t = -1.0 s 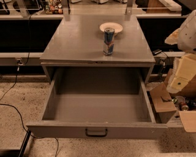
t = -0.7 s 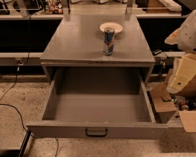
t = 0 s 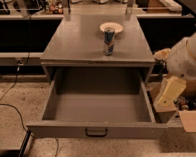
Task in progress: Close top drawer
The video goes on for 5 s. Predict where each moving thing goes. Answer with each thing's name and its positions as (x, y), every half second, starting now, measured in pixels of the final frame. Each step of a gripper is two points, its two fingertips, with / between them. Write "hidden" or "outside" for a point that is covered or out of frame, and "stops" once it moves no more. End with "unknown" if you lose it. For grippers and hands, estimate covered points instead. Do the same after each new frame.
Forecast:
grey drawer with black handle: (97, 101) (97, 101) (97, 101) (97, 101) (97, 101) (97, 101) (97, 101) (97, 101) (97, 101) (98, 96) (98, 92)
robot gripper with tan fingers: (154, 56)/(156, 106) (148, 83)/(147, 132) (143, 98)/(142, 139) (138, 121)/(137, 136) (134, 134)/(134, 140) (131, 142)/(131, 147) (127, 150)/(127, 154) (121, 147)/(120, 151) (116, 139)/(116, 142) (118, 128)/(118, 131) (120, 118)/(120, 121)

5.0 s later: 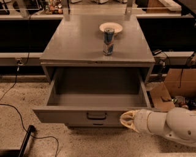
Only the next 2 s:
grey drawer with black handle: (98, 92) (98, 90) (98, 87) (98, 81) (98, 75)
robot gripper with tan fingers: (120, 118)/(120, 121) (119, 116)/(119, 118) (116, 113)/(116, 115) (116, 101)/(116, 103) (116, 90)/(116, 92)

